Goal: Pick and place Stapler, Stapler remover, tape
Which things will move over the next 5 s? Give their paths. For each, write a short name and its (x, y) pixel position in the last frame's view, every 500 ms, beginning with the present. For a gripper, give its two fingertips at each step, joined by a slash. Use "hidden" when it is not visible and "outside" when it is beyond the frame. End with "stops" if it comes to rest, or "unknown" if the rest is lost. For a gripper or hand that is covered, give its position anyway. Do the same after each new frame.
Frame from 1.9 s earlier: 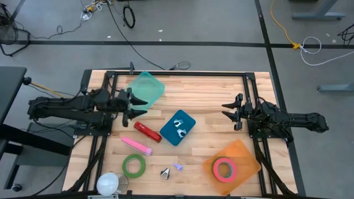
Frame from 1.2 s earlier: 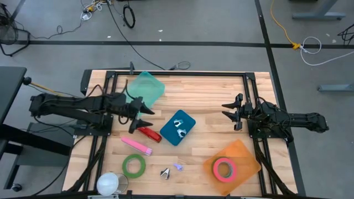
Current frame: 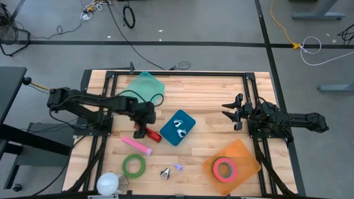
red stapler: (148, 132) (148, 132) (148, 132) (148, 132) (148, 133) (148, 129) (149, 120) (149, 110) (143, 98) (139, 92) (137, 90)
robot's left gripper: (152, 124)/(149, 134) (149, 123)/(145, 134) (148, 125)/(143, 136) (147, 126)/(144, 134) (147, 127)/(145, 133) (145, 130)/(143, 135) (142, 127)/(141, 133) (147, 109)/(147, 114) (140, 93)/(143, 97) (136, 91)/(140, 94) (133, 88)/(137, 91)

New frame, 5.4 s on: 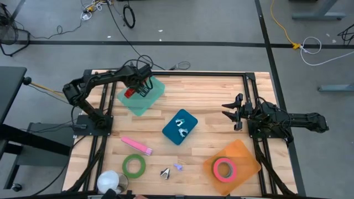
red stapler: (137, 87) (136, 88) (136, 89) (137, 91) (137, 90) (138, 94) stops
robot's left gripper: (134, 84)/(138, 88) (134, 85)/(138, 88) (133, 87)/(138, 90) (134, 89)/(139, 92) (133, 88)/(138, 91) (133, 88)/(139, 93) (139, 92)/(143, 99) (144, 112)/(144, 120) (141, 133)/(137, 142) (139, 137)/(134, 148) (139, 138)/(133, 150)

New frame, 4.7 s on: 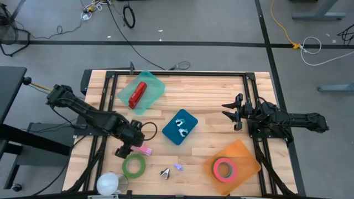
pink stapler: (137, 146) (137, 146) (137, 146) (137, 146) (138, 147) (144, 140) (143, 121) (142, 101) (144, 94) (147, 91) (148, 94)
robot's left gripper: (139, 138)/(133, 150) (138, 138)/(133, 149) (136, 137)/(132, 146) (135, 141)/(132, 147) (137, 142)/(134, 148) (142, 137)/(141, 142) (141, 121)/(140, 127) (138, 100)/(142, 104) (138, 93)/(142, 96) (141, 91)/(146, 94) (144, 92)/(148, 95)

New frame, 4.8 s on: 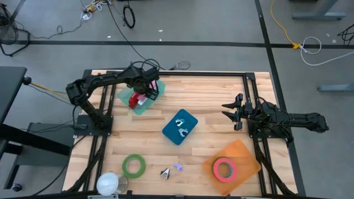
green tape roll: (134, 166) (134, 166) (134, 166) (134, 166) (134, 166) (134, 166) (134, 166) (134, 166) (134, 166) (135, 164) (140, 158)
robot's left gripper: (144, 93)/(148, 95) (143, 92)/(150, 95) (144, 93)/(152, 98) (150, 112)/(153, 120) (145, 138)/(142, 149) (140, 145)/(136, 155) (139, 149)/(136, 159) (139, 152)/(135, 162) (138, 154)/(136, 160) (139, 156)/(138, 160) (144, 147)/(143, 150)

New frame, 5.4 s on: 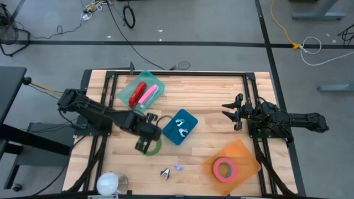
green tape roll: (150, 144) (168, 121) (176, 113) (185, 106) (186, 106) (186, 106) (187, 106) (189, 104) (191, 101) (192, 96) (191, 90)
robot's left gripper: (154, 133)/(153, 136) (169, 109)/(169, 113) (182, 96)/(182, 100) (184, 94)/(184, 98) (185, 94)/(185, 97) (185, 93)/(185, 97) (185, 93)/(186, 97) (187, 91)/(188, 95) (190, 89)/(190, 93) (191, 82)/(192, 86) (189, 77)/(190, 81)
robot's right gripper: (221, 111)/(222, 106) (221, 111)/(222, 106) (221, 111)/(222, 106) (221, 111)/(222, 106) (225, 107)/(225, 102) (234, 98)/(233, 93) (238, 91)/(238, 86) (232, 90)/(231, 85) (230, 87)/(229, 81) (216, 94)/(214, 82) (205, 100)/(202, 89)

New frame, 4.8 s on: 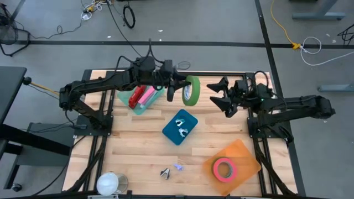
green tape roll: (191, 91) (191, 89) (191, 88) (191, 88) (191, 88) (191, 87) (191, 88) (191, 89) (194, 92) (198, 97) (202, 102)
robot's left gripper: (190, 79)/(190, 82) (189, 76)/(189, 79) (189, 76)/(190, 80) (189, 76)/(190, 80) (189, 76)/(190, 80) (189, 76)/(190, 80) (189, 76)/(190, 80) (189, 73)/(190, 81) (179, 72)/(180, 80) (174, 70)/(175, 78) (174, 70)/(175, 78)
robot's right gripper: (210, 97)/(207, 86) (202, 101)/(199, 90) (197, 101)/(194, 89) (187, 103)/(184, 91) (187, 104)/(185, 95) (187, 102)/(185, 96) (187, 101)/(186, 96) (187, 100)/(186, 97) (187, 101)/(186, 98) (191, 115)/(189, 112) (201, 117)/(199, 113)

